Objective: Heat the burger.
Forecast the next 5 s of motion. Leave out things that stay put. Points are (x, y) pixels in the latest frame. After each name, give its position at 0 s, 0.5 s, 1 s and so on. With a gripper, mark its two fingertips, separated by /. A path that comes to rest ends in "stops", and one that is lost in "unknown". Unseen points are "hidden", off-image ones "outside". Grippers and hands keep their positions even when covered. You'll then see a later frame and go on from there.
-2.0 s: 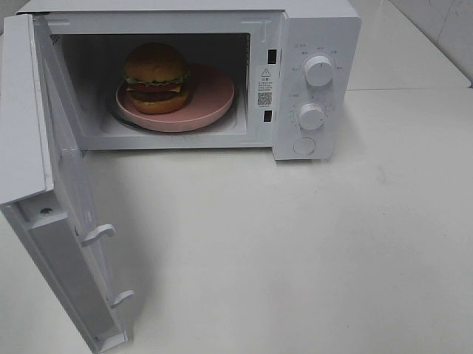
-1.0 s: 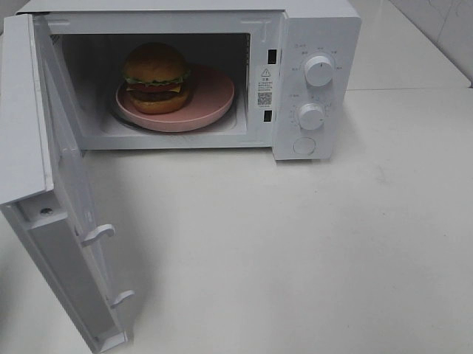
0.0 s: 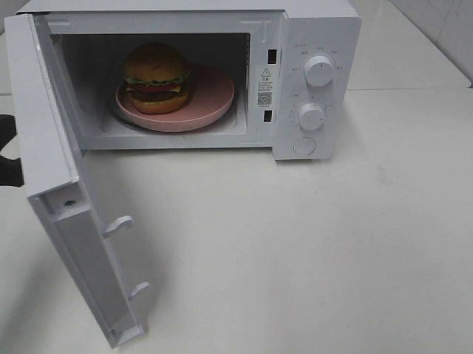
white microwave door: (69, 178) (116, 142) (163, 107) (156, 97) (154, 91) stops
left gripper: (24, 171)/(15, 122) (68, 126)/(35, 97) (112, 81)/(55, 72) (152, 65)/(91, 63) (210, 54)/(148, 54) (241, 70)/(181, 68) (248, 103)/(191, 97) (234, 179)/(160, 156) (138, 181)/(57, 170) outside outside

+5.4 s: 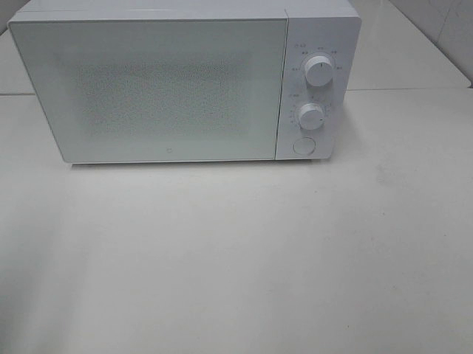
right gripper: outside outside outside outside outside outside outside (456, 53)/(472, 52) (440, 68)/(472, 70) (418, 88)/(469, 93) (363, 121)/(427, 123)

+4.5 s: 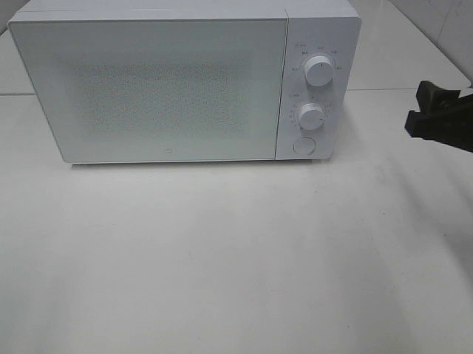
right gripper: (422, 86)/(472, 91) (367, 118)/(430, 121) (323, 128)/(388, 130) (294, 114)/(355, 117) (283, 108)/(341, 111) (284, 112)/(338, 114) (288, 114)/(334, 115) (293, 114)/(329, 116) (298, 112)/(325, 118) (307, 105)/(316, 128) (312, 103)/(309, 129)

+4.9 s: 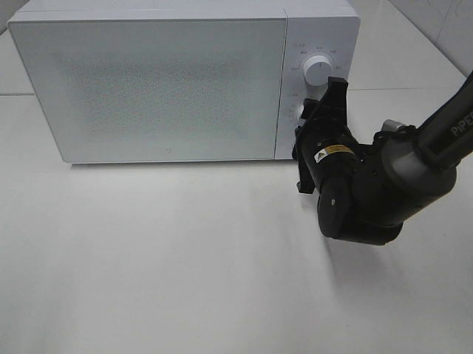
right gripper: (312, 103)/(309, 129) (313, 103)/(308, 129) (313, 103)/(308, 129) (312, 103)/(308, 130) (305, 90)/(300, 151) (272, 122)/(320, 178) (318, 175)/(371, 212) (365, 228)/(423, 246) outside outside outside

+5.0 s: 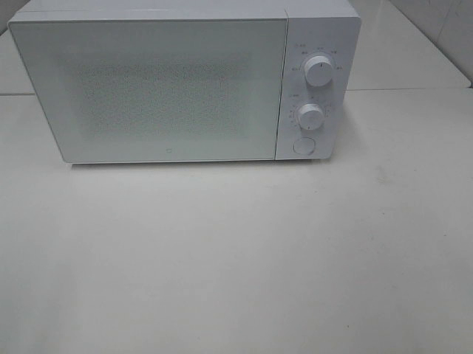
right gripper: outside outside outside outside outside (418, 81)/(448, 102) (398, 94)/(426, 92) (383, 123)/(409, 128) (327, 143)/(345, 149) (302, 153)/(317, 158) (308, 163)/(316, 168)

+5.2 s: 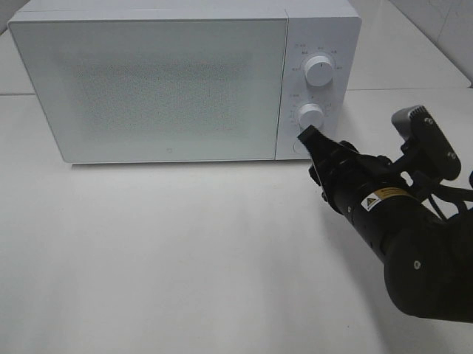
white microwave door: (154, 88) (154, 88) (154, 88) (154, 88) (154, 88) (154, 88) (154, 88) (148, 102) (115, 150) (67, 179) (49, 187)
right gripper: (313, 169)/(317, 175) (319, 169)/(321, 178) (312, 164)/(313, 173) (307, 155)/(308, 163) (305, 146)/(306, 153) (304, 143)/(305, 150) (302, 142)/(303, 148) (301, 140)/(302, 147) (301, 141)/(302, 147) (301, 141)/(302, 148) (299, 146)/(300, 154)

